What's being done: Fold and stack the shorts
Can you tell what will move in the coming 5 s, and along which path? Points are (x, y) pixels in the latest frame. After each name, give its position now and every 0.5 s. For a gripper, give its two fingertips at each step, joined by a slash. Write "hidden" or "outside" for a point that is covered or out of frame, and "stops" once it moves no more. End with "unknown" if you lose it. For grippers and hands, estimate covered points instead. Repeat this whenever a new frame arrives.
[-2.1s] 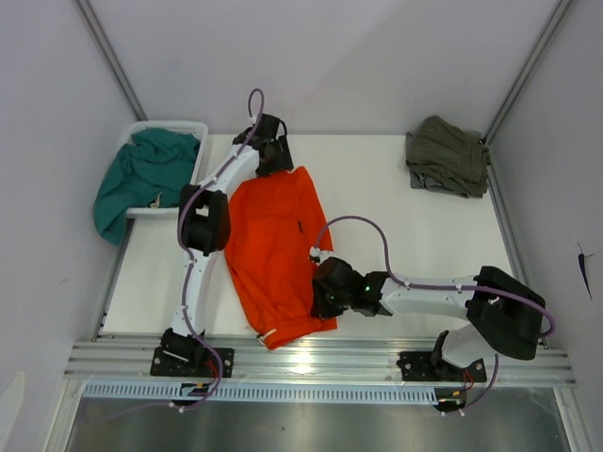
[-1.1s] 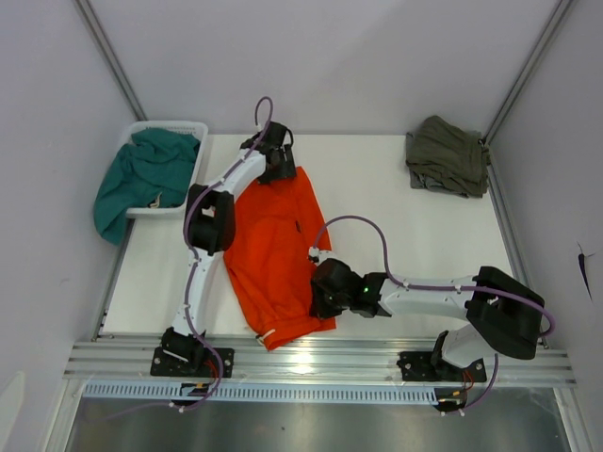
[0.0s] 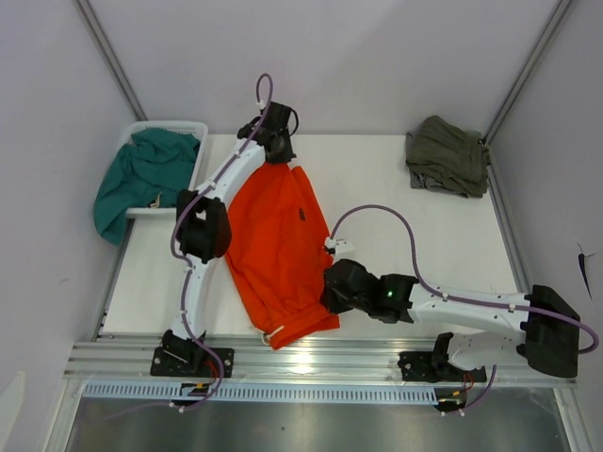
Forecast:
orange shorts: (281, 253) (297, 251) (296, 253) (294, 250) (294, 250) (294, 250) (294, 250) (294, 250) (294, 250) (294, 247) (293, 236)
robot's left gripper: (287, 162)/(287, 162) (311, 160)/(311, 160) (319, 173)/(335, 171) (306, 163)/(331, 159) (244, 182)/(272, 174) (254, 232)/(284, 230) (250, 277)/(281, 272) (245, 289)/(276, 284) (250, 228)/(279, 219) (280, 192)/(305, 184) (271, 198)/(296, 189)
robot's right gripper: (322, 299)/(322, 299) (343, 308)/(343, 308) (337, 311)/(337, 311) (332, 310)/(353, 309) (332, 299)/(354, 296) (337, 272)/(355, 271) (307, 217)/(321, 217) (304, 217)/(316, 217) (303, 297)/(313, 293) (307, 336)/(317, 332) (330, 304)/(340, 303)

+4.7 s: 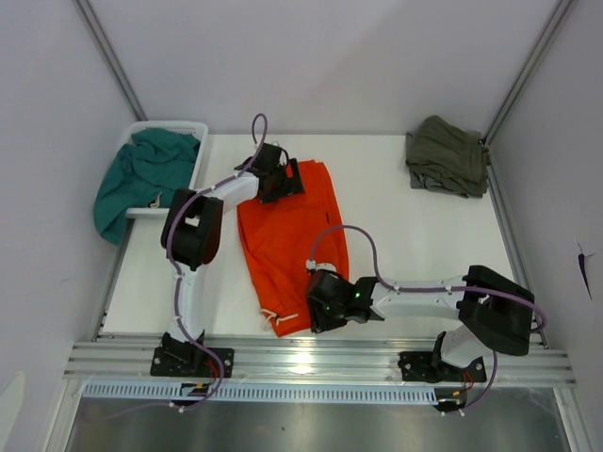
orange shorts: (294, 245) (292, 231) (287, 243) (281, 244) (281, 244) (281, 244) (281, 243) (284, 241) (296, 241) (313, 242) (316, 241)
robot's left gripper: (278, 199)/(303, 192) (262, 200)/(286, 190) (241, 237)/(265, 222) (230, 218)/(257, 203) (276, 228)/(306, 222) (297, 251)/(326, 249) (310, 256)/(338, 255) (311, 256)/(339, 255) (300, 241)/(328, 237) (315, 225)/(329, 222) (319, 230)/(328, 227)
robot's right gripper: (313, 328)/(322, 325) (343, 289)/(353, 290) (377, 258)/(391, 264) (367, 252)/(389, 264) (360, 254)/(378, 266) (354, 245)/(367, 256) (351, 249)/(360, 255) (358, 256)/(358, 256) (385, 245)/(385, 245) (396, 252)/(396, 252) (397, 248)/(397, 248)

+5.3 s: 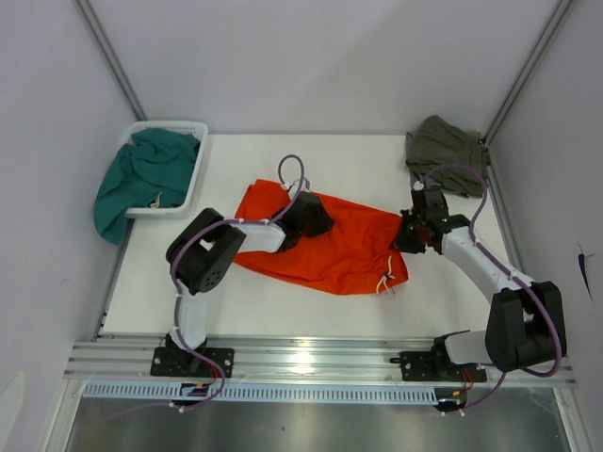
orange shorts: (317, 238) (313, 228) (314, 229) (321, 232) (324, 231) (324, 231) (325, 228) (325, 227) (323, 229) (315, 234) (312, 238)
robot's left gripper: (324, 225)/(333, 222) (327, 221)/(337, 217) (336, 229)/(348, 224) (313, 217)/(331, 208) (269, 216)/(288, 206) (239, 233)/(261, 224) (247, 236)/(256, 233) (263, 245)/(265, 245) (278, 259)/(280, 259) (281, 260)/(282, 259) (283, 260)/(285, 259)
robot's right gripper: (393, 247)/(393, 247) (374, 236)/(374, 236) (366, 211)/(366, 211) (384, 221)/(384, 221) (393, 224)/(393, 224) (393, 225)/(393, 225) (392, 225)/(392, 225) (393, 202)/(393, 202) (363, 194)/(363, 194) (316, 208)/(316, 208) (296, 232)/(296, 232)

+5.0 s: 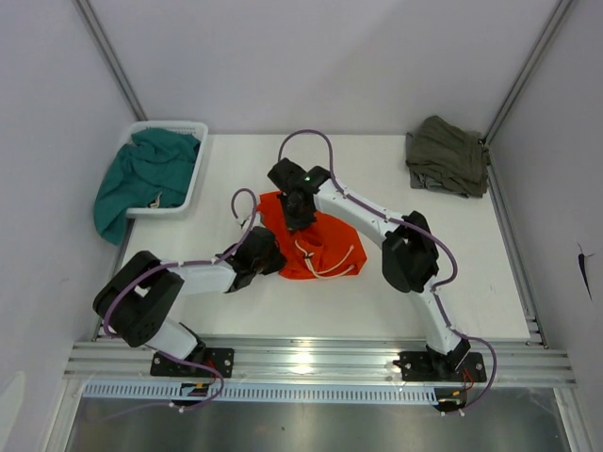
robot's left gripper: (283, 260)/(285, 259) (284, 261)/(286, 260) (260, 276)/(282, 268) (239, 267)/(262, 257) (258, 237)/(280, 228) (261, 237)/(281, 228) (256, 232)/(277, 224) (254, 224)/(274, 217) (269, 238)/(284, 234) (263, 239)/(277, 236) (269, 236)/(270, 235)
robot's right gripper: (294, 233)/(295, 233) (272, 222)/(292, 221) (301, 203)/(312, 204) (307, 248)/(307, 248) (291, 269)/(291, 269) (295, 275)/(295, 275) (312, 236)/(321, 234) (340, 238)/(358, 242) (338, 238)/(354, 242) (335, 238)/(348, 242) (329, 247)/(333, 248)

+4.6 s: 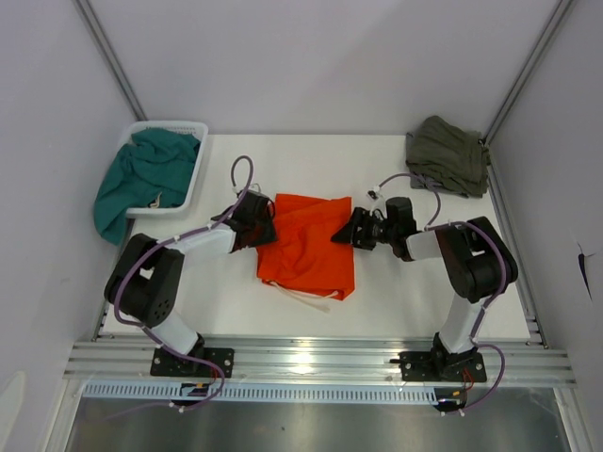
orange shorts: (307, 245) (307, 246) (315, 224) (325, 200) (324, 202) (325, 201) (330, 193) (352, 170) (392, 153) (401, 150) (415, 149)
robot's left gripper: (264, 239)/(275, 236) (269, 234)/(269, 234) (254, 237)/(268, 232) (250, 238)/(264, 234) (251, 242)/(265, 237) (252, 243)/(266, 238) (250, 242)/(264, 238) (249, 244)/(264, 240) (251, 247)/(265, 243) (256, 247)/(271, 244) (258, 244)/(273, 241)
robot's right gripper: (332, 239)/(343, 242) (333, 248)/(333, 248) (340, 211)/(340, 211) (350, 204)/(350, 204) (353, 192)/(366, 201) (350, 186)/(360, 194) (356, 181)/(356, 181) (373, 148)/(373, 148) (417, 127)/(417, 127) (423, 123)/(423, 123) (453, 107)/(453, 107)

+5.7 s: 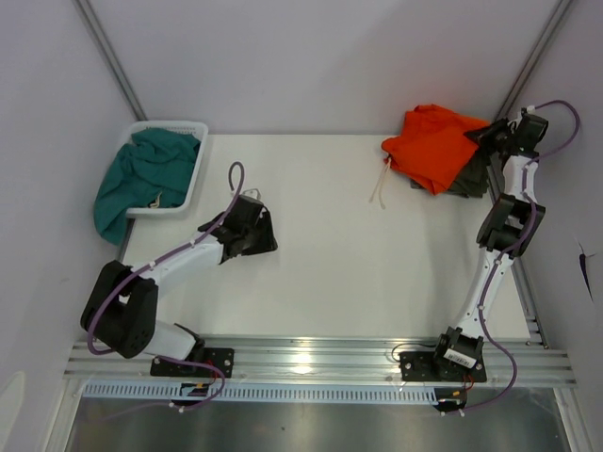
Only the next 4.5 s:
orange shorts: (434, 148) (434, 148) (435, 148) (435, 148) (435, 148) (435, 145) (439, 143) (445, 147) stops
robot's right gripper: (466, 136)/(466, 136) (464, 142)/(472, 156) (473, 146)/(483, 163) (458, 166)/(468, 184) (449, 165)/(458, 180) (454, 168)/(454, 168) (469, 145)/(469, 145) (481, 161)/(481, 161) (486, 166)/(486, 166) (487, 169)/(487, 169)

